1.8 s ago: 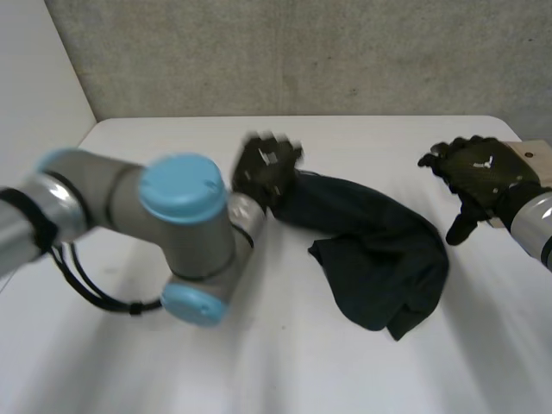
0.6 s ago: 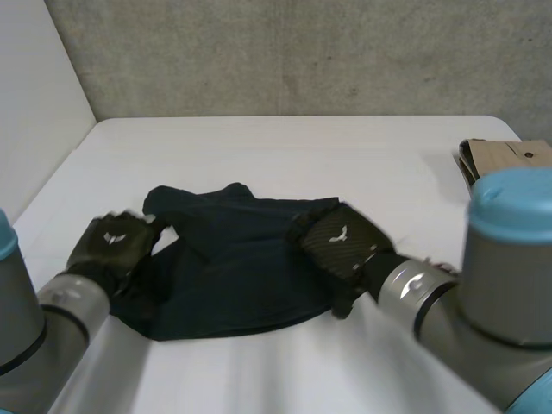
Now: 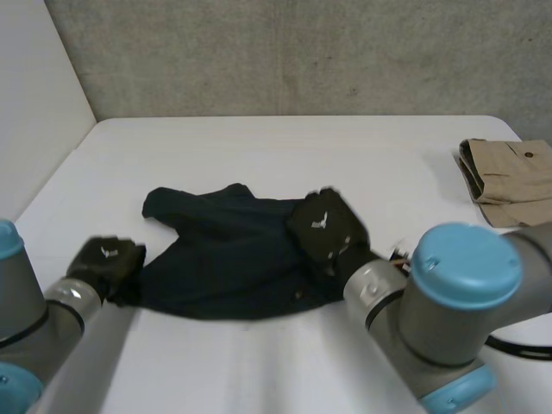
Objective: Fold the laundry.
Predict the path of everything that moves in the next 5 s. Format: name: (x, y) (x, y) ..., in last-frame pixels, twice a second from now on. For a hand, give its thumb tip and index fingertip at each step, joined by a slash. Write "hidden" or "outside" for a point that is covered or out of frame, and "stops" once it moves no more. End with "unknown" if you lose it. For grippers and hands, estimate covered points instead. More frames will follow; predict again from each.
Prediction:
dark navy shorts: (241, 257) (276, 190) (289, 47) (298, 188) (294, 195) (292, 218) (293, 247) (298, 245) (302, 242) (305, 241) (310, 246)
left gloved robot hand: (134, 292)/(142, 259) (123, 116)/(132, 78) outside (211, 211)/(212, 169) (201, 233)/(205, 195) (184, 268)/(189, 234) (172, 286)/(177, 246) (185, 251)/(196, 193) (199, 217)/(215, 139) (207, 232)/(226, 147) (224, 257)/(245, 175)
right gloved robot hand: (315, 267)/(292, 226) (392, 125)/(367, 93) outside (361, 223)/(343, 190) (364, 233)/(347, 199) (376, 270)/(359, 237) (395, 310)/(376, 273) (402, 298)/(383, 245) (409, 285)/(390, 217) (414, 273)/(404, 215) (412, 261)/(407, 214)

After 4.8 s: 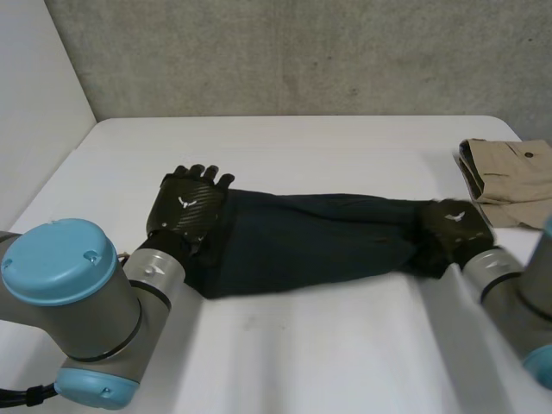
dark navy shorts: (306, 241) (316, 252) (326, 263) (332, 269) (332, 269) (328, 268) (328, 268) (326, 267) (325, 252) (391, 213) (436, 192)
left gloved robot hand: (210, 260)/(229, 177) (245, 252)/(269, 173) (280, 244)/(308, 168) (298, 255)/(326, 183) (292, 295)/(314, 226) (278, 255)/(303, 182) (284, 212)/(323, 123) (284, 214)/(328, 123) (282, 218)/(325, 129) (279, 223)/(320, 133) (275, 225)/(314, 136)
right gloved robot hand: (416, 266)/(414, 224) (407, 254)/(398, 198) (398, 243)/(381, 173) (387, 247)/(366, 173) (373, 273)/(352, 214) (382, 274)/(355, 210) (373, 316)/(343, 236) (362, 313)/(337, 248) (358, 283)/(337, 234) (430, 228)/(409, 186) outside

